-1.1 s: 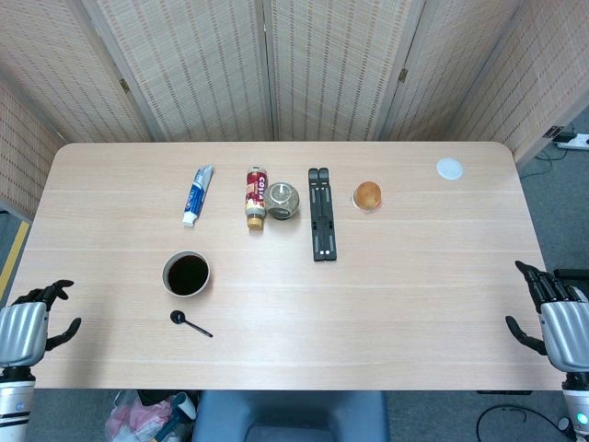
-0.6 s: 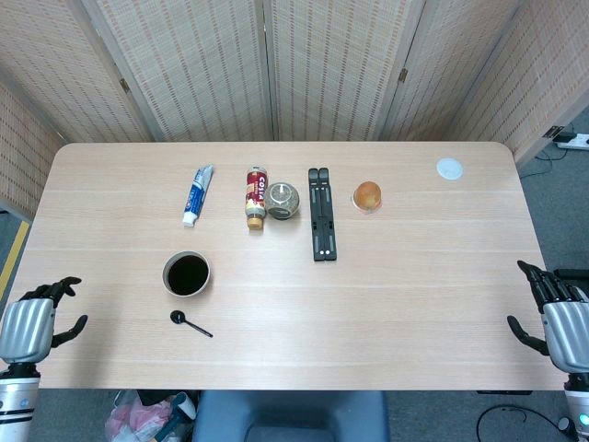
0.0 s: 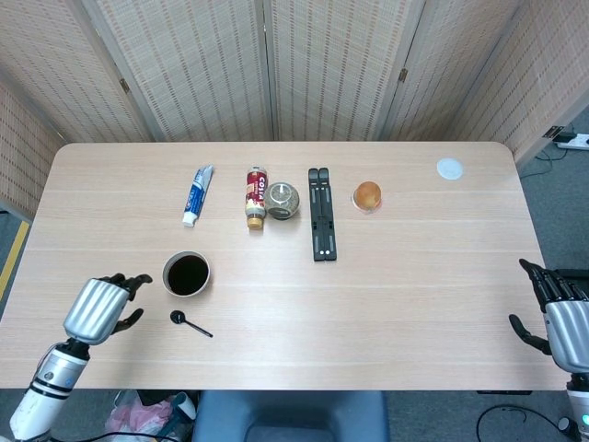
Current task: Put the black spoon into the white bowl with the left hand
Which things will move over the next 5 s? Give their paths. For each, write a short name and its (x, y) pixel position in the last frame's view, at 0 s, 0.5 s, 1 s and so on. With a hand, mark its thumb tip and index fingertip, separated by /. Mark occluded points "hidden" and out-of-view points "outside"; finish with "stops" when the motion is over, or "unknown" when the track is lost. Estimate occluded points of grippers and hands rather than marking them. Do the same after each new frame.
black spoon: (190, 323) (190, 323) (190, 323) (190, 323) (190, 323) (190, 323) (190, 322) (190, 320) (185, 320) (179, 313) (165, 291)
left robot hand: (142, 309)/(152, 279) (184, 326)/(199, 304) (195, 331)/(213, 313) (200, 331)/(219, 317) (202, 331)/(220, 318) (202, 331)/(219, 319) (202, 331)/(218, 320) (201, 330)/(217, 319) (197, 329)/(213, 318) (190, 321)/(202, 304) (177, 297)/(180, 280)

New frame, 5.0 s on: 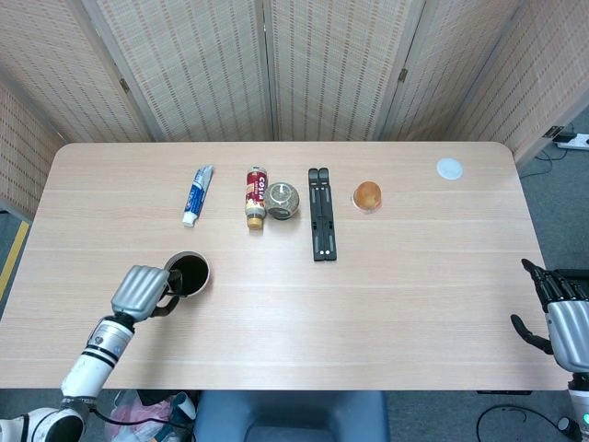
black spoon: (165, 291) (177, 279) (193, 273) (187, 272) (184, 274) (189, 270) (185, 273) (194, 274) stops
left robot hand: (177, 297)/(180, 280) (187, 285)/(196, 268) (200, 276)/(207, 262) (194, 275)/(200, 261) (192, 276)/(199, 263) (197, 272)/(203, 258) (191, 275)/(198, 262) (201, 278)/(208, 264) stops
right robot hand: (513, 315)/(523, 260) (517, 318)/(528, 262) (520, 319)/(532, 262) (520, 318)/(531, 262) (519, 318)/(531, 262) (521, 319)/(534, 263) (521, 320)/(533, 264) (524, 321)/(537, 265) stops

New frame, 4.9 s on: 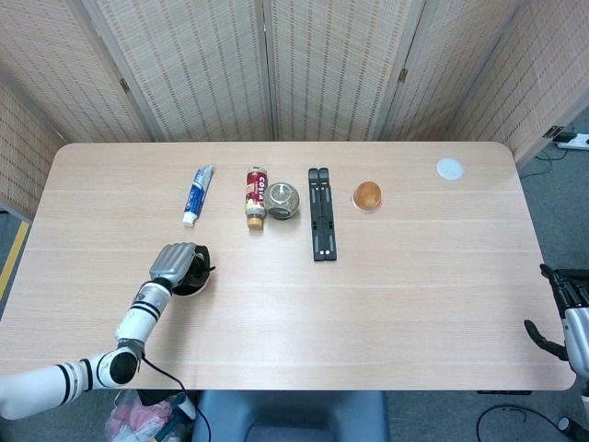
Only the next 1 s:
left robot hand: (202, 275)/(208, 262) (190, 274)/(197, 260) (185, 270)/(184, 225)

